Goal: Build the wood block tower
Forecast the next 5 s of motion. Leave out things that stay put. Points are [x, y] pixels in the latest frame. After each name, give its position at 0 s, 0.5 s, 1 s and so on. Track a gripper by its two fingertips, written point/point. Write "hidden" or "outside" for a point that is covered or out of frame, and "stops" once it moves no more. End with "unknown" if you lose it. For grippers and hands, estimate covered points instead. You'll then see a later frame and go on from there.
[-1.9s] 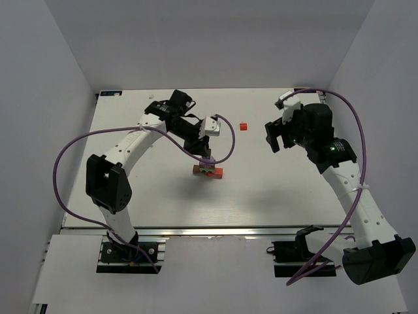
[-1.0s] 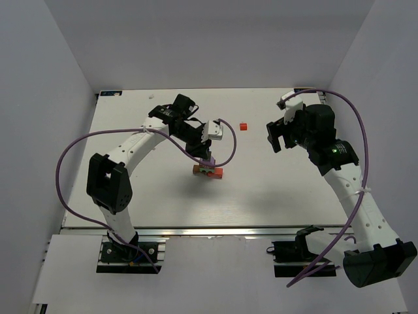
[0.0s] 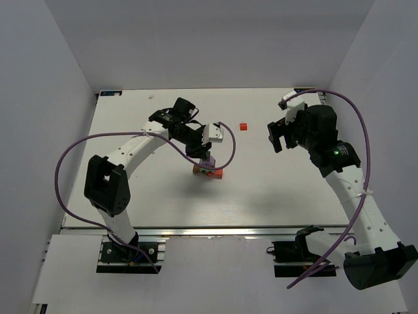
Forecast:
small red cube: [244, 126] [244, 126] [244, 126] [244, 126] [244, 126] [244, 126] [244, 126] [244, 126] [244, 126] [244, 126] [234, 104]
robot's left gripper: [208, 152]/[208, 158] [208, 151]/[208, 158] [209, 152]/[209, 158] [209, 150]/[209, 158] [210, 146]/[209, 162] [210, 116]/[216, 138] [146, 101]/[166, 99] [126, 130]/[141, 118] [130, 137]/[144, 125] [135, 138]/[148, 126] [138, 139]/[151, 126]
robot's right gripper: [270, 137]/[290, 125] [270, 137]/[291, 125] [271, 138]/[291, 126] [271, 139]/[292, 126] [271, 139]/[292, 127] [268, 138]/[288, 127] [256, 122]/[276, 118] [245, 123]/[263, 119] [239, 128]/[251, 125] [239, 127]/[245, 125] [233, 109]/[236, 102]

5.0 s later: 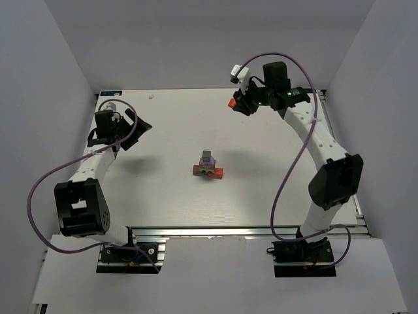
small red cube: [233, 103] [209, 134] [205, 147] [206, 149] stops
robot's left gripper: [138, 139]/[151, 126] [132, 146]/[147, 134] [132, 150]/[147, 138] [133, 150]/[148, 139] stops
robot's right gripper: [233, 109]/[236, 102] [207, 143]/[207, 135] [208, 152]/[209, 145] [208, 153]/[209, 146] stops

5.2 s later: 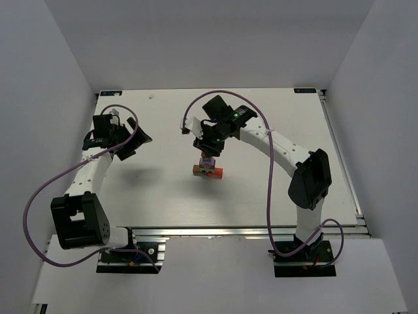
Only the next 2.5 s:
robot's right gripper: [206, 156]/[208, 148] [207, 158]/[208, 149] [207, 159]/[208, 148] [207, 158]/[209, 147] [207, 158]/[209, 146] [207, 158]/[208, 135]

